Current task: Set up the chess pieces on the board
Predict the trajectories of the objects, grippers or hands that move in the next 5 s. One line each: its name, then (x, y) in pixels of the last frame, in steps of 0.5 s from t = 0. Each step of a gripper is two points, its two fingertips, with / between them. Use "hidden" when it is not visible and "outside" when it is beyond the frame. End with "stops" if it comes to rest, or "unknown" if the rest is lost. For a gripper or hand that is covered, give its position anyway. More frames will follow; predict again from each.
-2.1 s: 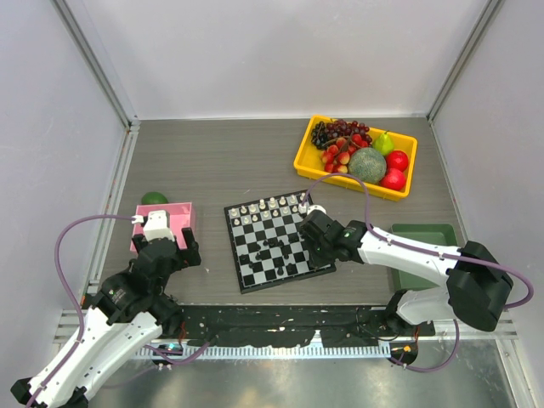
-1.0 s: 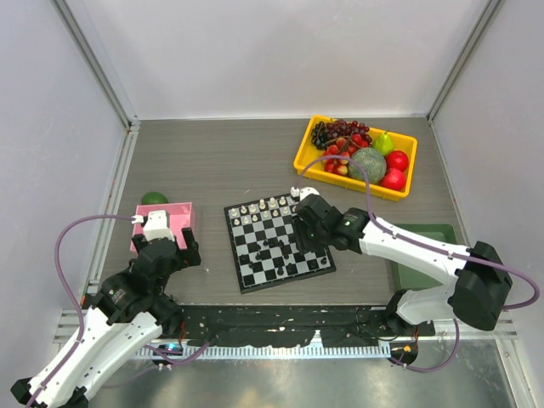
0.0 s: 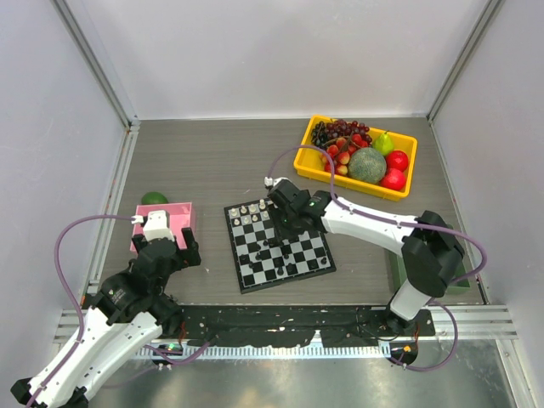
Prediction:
black chess bishop: (280, 243) (280, 243) (280, 243) (280, 243) hidden hidden (303, 266) stops
robot's right gripper: (277, 237)/(285, 233) (276, 240)/(283, 237) (276, 241)/(282, 238) (279, 242)/(282, 240) (282, 230)/(285, 229) (306, 258)/(309, 257) (301, 263)/(304, 261) (302, 265)/(305, 264) (299, 265)/(306, 263) (291, 260)/(301, 257) (285, 264)/(294, 260)

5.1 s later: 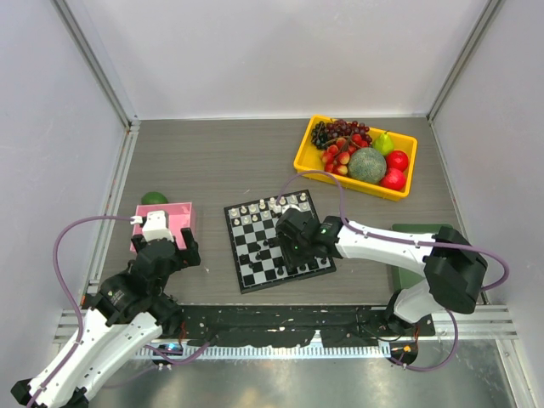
black chess bishop: (272, 242) (272, 242) (272, 242) (272, 242) (272, 242) (272, 242) (272, 242) hidden hidden (272, 273) (270, 274)
robot's right gripper: (286, 264)/(293, 261) (289, 265)/(294, 262) (281, 257)/(290, 253) (268, 241)/(277, 237) (269, 237)/(277, 233) (268, 238)/(275, 235) (270, 239)/(273, 238) (270, 241)/(273, 239) (271, 267)/(274, 266) (270, 272)/(273, 270) (267, 273)/(271, 270)

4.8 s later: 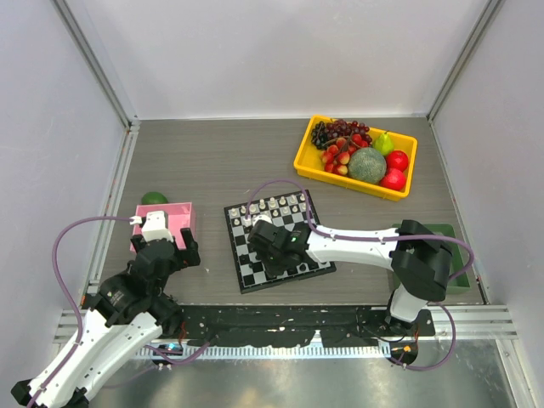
black chess knight: (258, 256) hidden hidden hidden (258, 256) (260, 254) (262, 253) (263, 256) (262, 265) (260, 275) (259, 277)
robot's right gripper: (269, 272)/(272, 271) (266, 273)/(271, 270) (260, 257)/(269, 251) (251, 253)/(261, 246) (254, 255)/(263, 249) (258, 255)/(261, 252) (258, 254)/(260, 252) (258, 256)/(260, 255) (259, 271)/(261, 270) (259, 274)/(261, 272) (258, 276)/(261, 274)

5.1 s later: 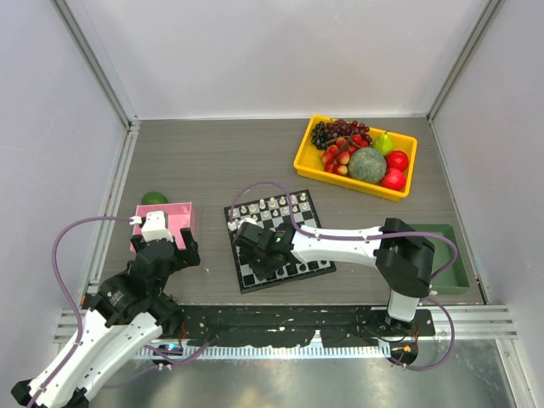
black chess rook: (251, 264) hidden (251, 264) (251, 264) (250, 269) (250, 277) stops
robot's right gripper: (258, 276)/(261, 273) (247, 266)/(255, 260) (247, 264)/(255, 258) (248, 265)/(254, 260) (250, 267)/(253, 265) (247, 275)/(250, 273) (247, 276)/(250, 274) (247, 277)/(250, 274) (243, 277)/(251, 270) (239, 249)/(248, 243) (238, 255)/(246, 248)

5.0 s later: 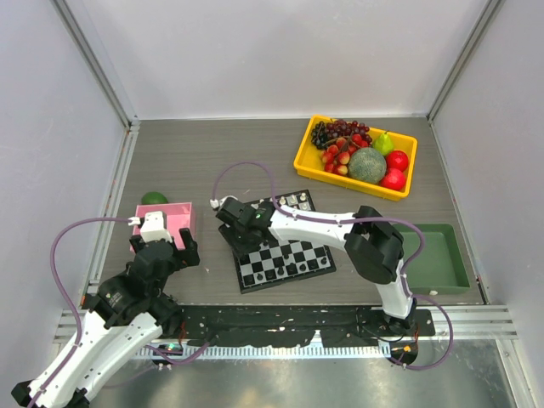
black chess pawn: (242, 258) (242, 258) (243, 259) (245, 266) stops
black chess pawn: (257, 247) (257, 247) (257, 247) hidden hidden (257, 247) (257, 247) (256, 250) (256, 254) (257, 263) (257, 267)
robot's right gripper: (237, 254)/(246, 248) (239, 254)/(245, 251) (241, 255)/(243, 253) (245, 266)/(247, 265) (242, 269)/(249, 263) (246, 245)/(255, 239) (253, 241)/(262, 235) (256, 246)/(261, 243) (255, 247)/(258, 246) (254, 262)/(256, 260) (255, 264)/(257, 262)

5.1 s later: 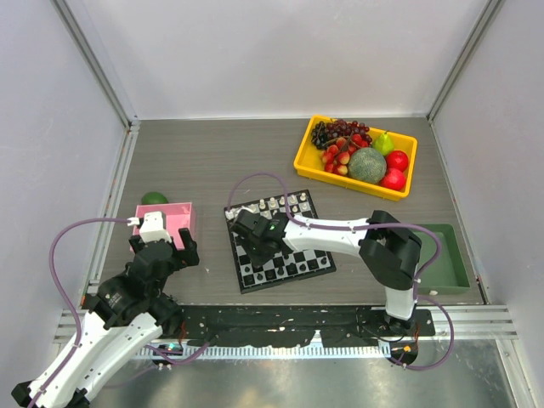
black chess pawn: hidden hidden hidden (265, 243) (265, 243) (265, 243) (265, 246) (266, 255) (267, 262) stops
robot's right gripper: (255, 264)/(257, 263) (255, 266)/(259, 263) (250, 256)/(259, 249) (260, 238)/(270, 233) (263, 237)/(272, 233) (265, 242)/(270, 239) (265, 243)/(267, 242) (264, 257)/(266, 256) (265, 261)/(268, 259) (264, 263)/(267, 262) (263, 262)/(270, 257)

